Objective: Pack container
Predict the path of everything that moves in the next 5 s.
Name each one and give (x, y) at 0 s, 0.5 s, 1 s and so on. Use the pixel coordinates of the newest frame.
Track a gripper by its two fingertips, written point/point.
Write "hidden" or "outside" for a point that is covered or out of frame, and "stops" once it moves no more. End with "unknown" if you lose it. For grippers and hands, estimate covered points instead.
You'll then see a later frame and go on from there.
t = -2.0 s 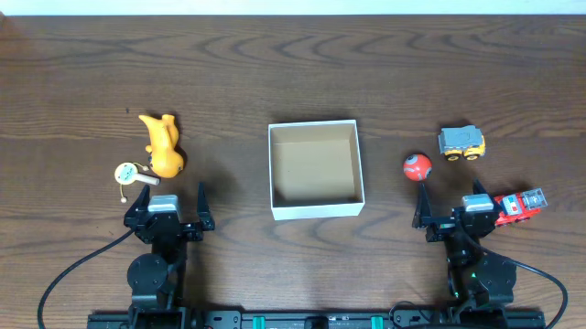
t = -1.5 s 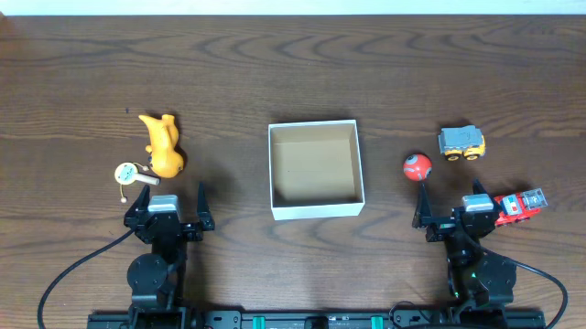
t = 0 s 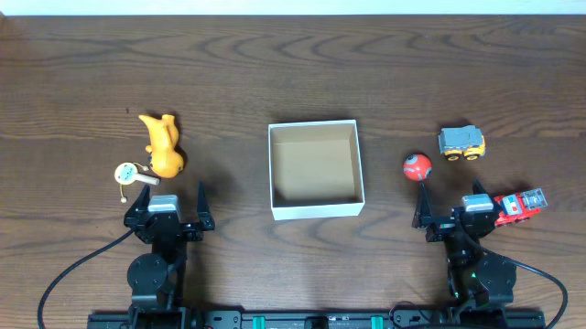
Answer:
robot's left gripper: (149, 186)/(200, 185) (149, 186)/(200, 185) (151, 200)/(200, 196) (150, 195)/(199, 189) (154, 195)/(202, 190) stops
robot's right gripper: (420, 185)/(470, 180) (419, 185)/(469, 181) (445, 180)/(499, 187) (490, 156)/(539, 185) (529, 179)/(557, 225) (518, 179)/(546, 221) (498, 182)/(525, 221) (493, 189)/(518, 225) (494, 194)/(515, 224) (496, 198)/(512, 221) (497, 199)/(512, 220)

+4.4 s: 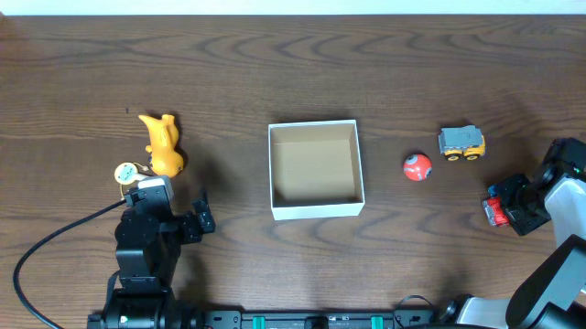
red toy fire truck: (509, 206) (509, 205) (509, 204) (509, 204) (509, 204) (505, 195) (501, 183) (496, 171) (450, 153) (394, 134) hidden
robot's right gripper: (495, 198)/(512, 222) (497, 199)/(512, 220) (497, 199)/(511, 219) (498, 200)/(512, 219) (498, 200)/(512, 219) (504, 188)/(518, 206) (498, 187)/(513, 204) (479, 177)/(497, 191) (442, 155)/(463, 165) (391, 143)/(413, 147) (334, 149)/(356, 150)

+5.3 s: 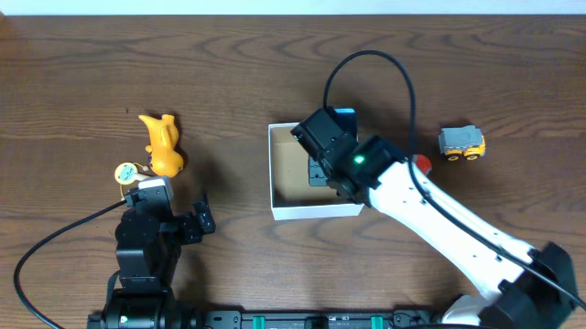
robot's right gripper: (320, 164)/(342, 164) (320, 173)/(340, 173) (335, 163)/(355, 163) (334, 164)/(354, 164) (329, 164)/(359, 164) (336, 160)/(347, 160) (314, 149)/(314, 149) (314, 149)/(314, 149) (331, 142)/(331, 142) (323, 148)/(330, 146) (313, 117)/(345, 110)

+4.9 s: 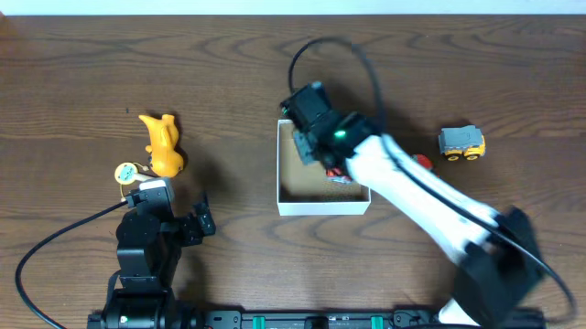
grey and yellow toy dump truck: (461, 143) (461, 143) (461, 143) (461, 143) (461, 143) (461, 143) (463, 145) (464, 146) (463, 145) (444, 143) hidden
robot's right gripper: (307, 135)/(331, 127) (441, 82)/(477, 118) (454, 107)/(478, 145) (453, 116)/(472, 154) (453, 123)/(466, 161) (454, 122)/(466, 159) (451, 130)/(462, 164) (454, 136)/(461, 155) (453, 137)/(462, 154) (439, 142)/(455, 155) (363, 123)/(386, 127)

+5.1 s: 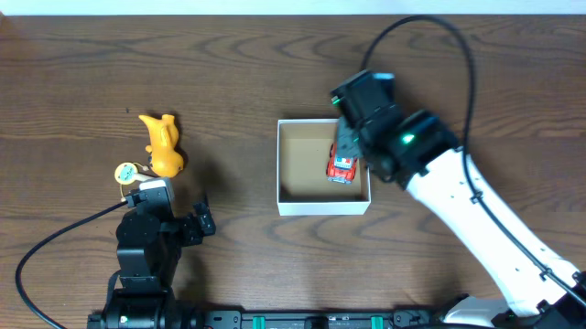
robot's right gripper: (345, 131)/(368, 133) (310, 149)/(332, 149) (304, 158)/(325, 159) (313, 155)/(333, 157) (315, 154)/(335, 154) (314, 156)/(333, 156) (308, 158)/(338, 158) (307, 158)/(339, 158) (316, 128)/(357, 130) (413, 115)/(460, 137) (406, 149)/(448, 167)

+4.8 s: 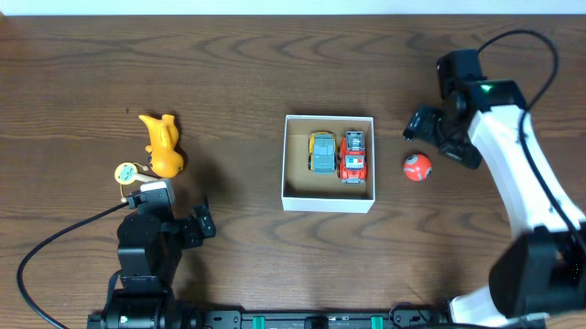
red ball: (418, 167) (418, 167) (412, 156) (406, 144) (402, 137) hidden hidden hidden hidden (299, 155) hidden
robot's right gripper: (414, 139)/(457, 159) (398, 159)/(439, 174) (405, 166)/(425, 173) (407, 165)/(425, 171) (347, 116)/(367, 117) (292, 137)/(309, 132) (286, 143)/(309, 136) (283, 143)/(312, 135) (298, 150)/(307, 147) (305, 168)/(305, 168) (300, 167)/(300, 167)

